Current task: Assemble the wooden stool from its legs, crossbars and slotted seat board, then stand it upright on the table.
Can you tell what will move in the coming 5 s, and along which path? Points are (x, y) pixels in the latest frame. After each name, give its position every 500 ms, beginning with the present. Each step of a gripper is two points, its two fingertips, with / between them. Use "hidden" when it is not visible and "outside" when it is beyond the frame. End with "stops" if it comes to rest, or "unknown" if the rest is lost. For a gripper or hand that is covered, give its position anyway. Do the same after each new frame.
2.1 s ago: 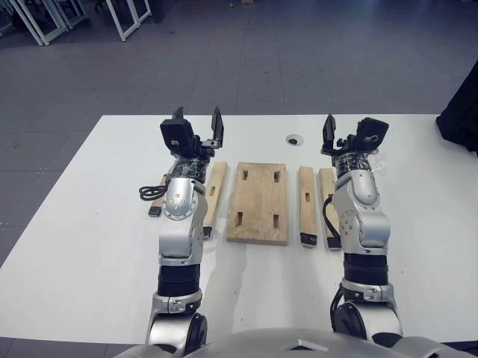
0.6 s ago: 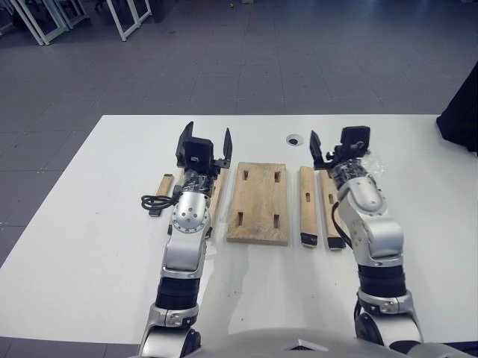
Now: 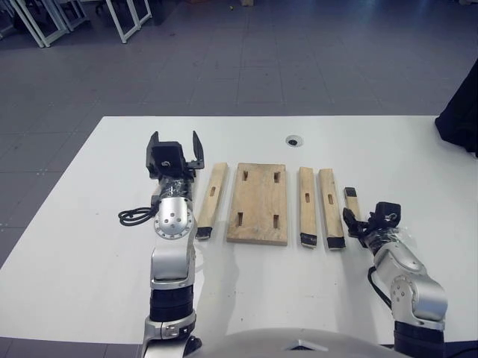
short wooden crossbar with black ends: (354, 209) (352, 193) (323, 128) (246, 143) (254, 167) (256, 168) (227, 165) (153, 158) (161, 173) (163, 176) (165, 178)
left gripper: (157, 131)/(194, 131) (162, 131)/(197, 128) (196, 130)/(219, 122) (253, 159)/(267, 154) (244, 154)/(257, 148) (241, 154)/(249, 151) (212, 148)/(220, 143) (137, 140)/(145, 139) (147, 154)/(159, 156) (150, 156)/(162, 158) (153, 157)/(165, 161)
right gripper: (345, 208)/(378, 208) (349, 200)/(366, 199) (325, 144)/(339, 137) (260, 166)/(267, 149) (262, 181)/(270, 166) (264, 183)/(271, 168) (267, 182)/(278, 162) (270, 177)/(295, 148) (263, 188)/(292, 157) (266, 188)/(295, 157) (269, 189)/(298, 157)

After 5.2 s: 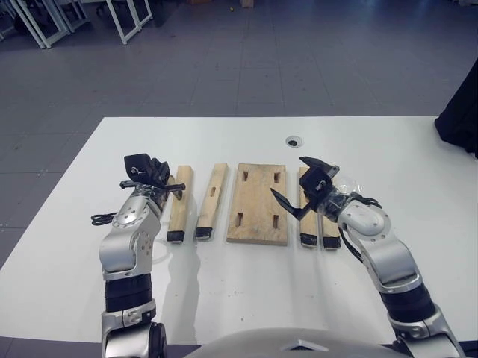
short wooden crossbar with black ends: (166, 179) (168, 184) (170, 190) (171, 192) (172, 192) (175, 192) (176, 191) (177, 190) (176, 190) (174, 190) (174, 186)
slotted wooden leg with black tip: (180, 204) (182, 210) (183, 216) (184, 219) (184, 219) (185, 218) (186, 216) (187, 216) (187, 216) (185, 214) (189, 209)
left gripper: (155, 158)/(166, 162) (150, 156)/(167, 157) (145, 154)/(168, 152) (126, 113)/(152, 108) (125, 97)/(150, 92) (153, 139)/(175, 136) (157, 193)/(184, 192) (161, 223)/(191, 223) (163, 220)/(194, 221) (167, 223)/(194, 226) (174, 220)/(192, 224)
right gripper: (270, 189)/(300, 157) (269, 190)/(298, 159) (268, 191)/(297, 161) (266, 189)/(295, 159) (264, 188)/(293, 157) (265, 189)/(292, 158) (269, 195)/(298, 167) (272, 199)/(302, 172) (273, 197)/(303, 171) (271, 197)/(302, 170) (270, 192)/(298, 167)

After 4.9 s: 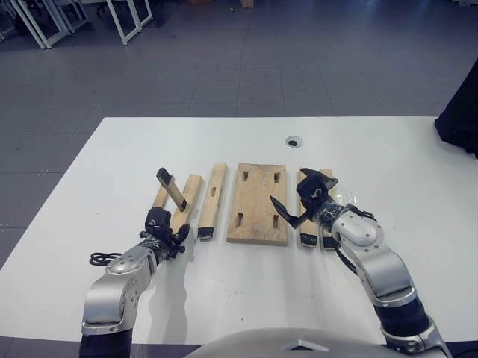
slotted wooden seat board: (258, 202) (258, 202) (258, 202) (258, 202) (258, 202) (258, 202) (258, 202) (258, 202) (256, 214) (254, 224) (253, 227)
short wooden crossbar with black ends: (172, 189) (184, 171) (196, 153) (210, 163) (222, 148) (264, 97) (271, 89) (268, 95) (267, 101) (260, 125) (248, 163)
slotted wooden leg with black tip: (183, 213) (214, 196) (245, 180) (259, 194) (273, 176) (315, 117) (320, 107) (316, 112) (313, 117) (302, 136) (285, 166)
left gripper: (168, 222)/(187, 225) (195, 213)/(211, 220) (223, 203)/(235, 215) (234, 214)/(247, 229) (235, 213)/(248, 227) (241, 205)/(255, 217) (239, 212)/(250, 231) (239, 217)/(247, 241) (236, 235)/(239, 261) (234, 249)/(234, 276) (234, 253)/(234, 280)
right gripper: (270, 196)/(300, 169) (271, 177)/(290, 158) (272, 157)/(279, 147) (262, 155)/(268, 157) (282, 145)/(282, 141) (315, 99)/(321, 93) (315, 94)/(327, 87) (309, 101)/(324, 94) (306, 106)/(323, 99) (295, 131)/(309, 119) (278, 170)/(284, 151)

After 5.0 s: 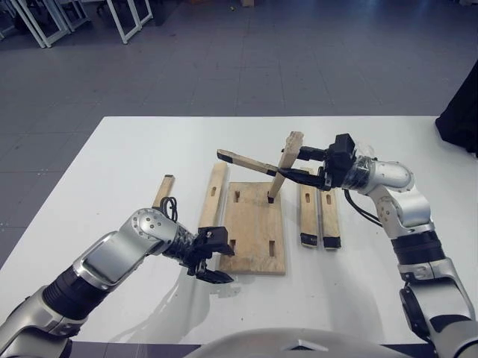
slotted wooden seat board: (253, 227) (256, 227) (259, 228) (262, 227) (262, 227) (262, 227) (264, 227) (264, 225) (261, 227) stops
short wooden crossbar with black ends: (248, 163) (255, 162) (266, 159) (273, 158) stops
slotted wooden leg with black tip: (285, 166) (292, 160) (302, 161) (309, 161) (307, 159) (306, 158) (302, 158) (304, 155) (305, 158) stops
slotted wooden leg with black tip: (329, 208) (329, 208) (329, 208) (329, 208) (329, 208) (329, 208) (329, 208) (329, 208) (329, 208) (335, 203) (337, 197)
left gripper: (234, 253)/(234, 280) (235, 249)/(235, 276) (237, 248)/(237, 275) (239, 246)/(239, 272) (239, 246)/(240, 273) (239, 247)/(241, 274) (242, 248)/(243, 275) (242, 248)/(246, 273) (240, 239)/(249, 267) (233, 224)/(247, 251) (228, 210)/(243, 232)
right gripper: (278, 170)/(284, 151) (286, 158)/(288, 142) (295, 163)/(295, 150) (300, 171)/(306, 156) (323, 114)/(335, 99) (327, 19)/(345, 15) (267, 107)/(285, 89) (336, 107)/(356, 104) (338, 182)/(362, 183) (329, 216)/(353, 216) (334, 215)/(352, 214)

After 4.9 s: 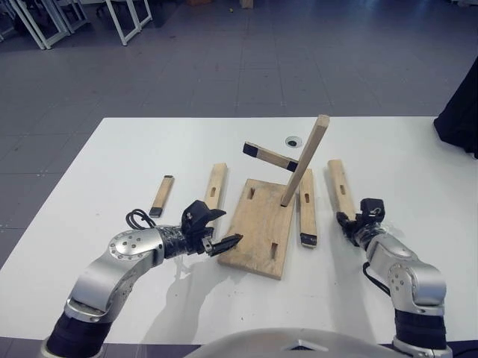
slotted wooden seat board: (260, 227) (260, 227) (260, 227) (260, 227) (260, 227) (260, 227) (259, 227) (258, 227) (275, 225) stops
slotted wooden leg with black tip: (305, 160) (305, 160) (305, 160) (305, 160) (305, 160) (306, 160) (306, 160) (307, 160) (311, 154) (311, 149) (299, 149)
slotted wooden leg with black tip: (344, 197) (311, 198) (279, 199) (246, 200) (218, 172) (199, 155) (196, 154) (193, 153) (196, 155) (202, 157) (203, 154)
left gripper: (226, 213)/(243, 236) (233, 200)/(243, 220) (239, 188)/(244, 204) (245, 175)/(245, 188) (216, 151)/(218, 160) (197, 136)/(202, 143) (194, 136)/(202, 143) (192, 136)/(201, 144) (196, 139)/(206, 147) (202, 142)/(214, 153) (203, 138)/(214, 147)
right gripper: (338, 213)/(357, 213) (318, 223)/(333, 217) (298, 233)/(308, 220) (277, 244)/(284, 224) (274, 239)/(281, 218) (271, 239)/(276, 215) (270, 247)/(270, 219) (269, 254)/(264, 222) (294, 250)/(278, 224) (266, 234)/(261, 201) (261, 247)/(246, 226)

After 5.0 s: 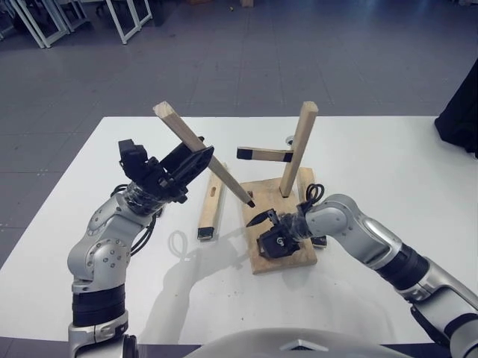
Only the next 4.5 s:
slotted wooden seat board: (277, 225) (269, 234) (269, 236) (273, 238) (275, 234) (277, 230) (278, 231) (281, 232) (283, 233) (285, 234)
short wooden crossbar with black ends: (264, 154) (240, 167) (237, 171) (243, 171) (247, 170) (251, 168) (253, 170) (257, 175) (261, 175) (264, 175)
slotted wooden leg with black tip: (299, 149) (271, 154) (267, 155) (274, 156) (277, 155) (280, 152) (282, 153) (288, 154) (291, 155) (294, 155)
slotted wooden leg with black tip: (203, 154) (196, 172) (194, 177) (204, 180) (210, 178) (219, 177) (222, 177) (226, 178) (229, 179) (231, 178)
left gripper: (203, 138)/(214, 147) (195, 157)/(206, 166) (191, 162)/(202, 170) (203, 165)/(212, 175) (209, 165)/(219, 175) (218, 165)/(230, 176) (222, 166)/(234, 178) (227, 166)/(238, 179) (229, 167)/(240, 181) (232, 166)/(243, 180)
right gripper: (261, 247)/(246, 226) (271, 259)/(263, 226) (274, 249)/(275, 217) (282, 265)/(281, 236) (285, 262)/(284, 233) (279, 228)/(283, 197) (249, 129)/(265, 91) (263, 177)/(271, 143) (287, 117)/(320, 87) (277, 129)/(307, 110)

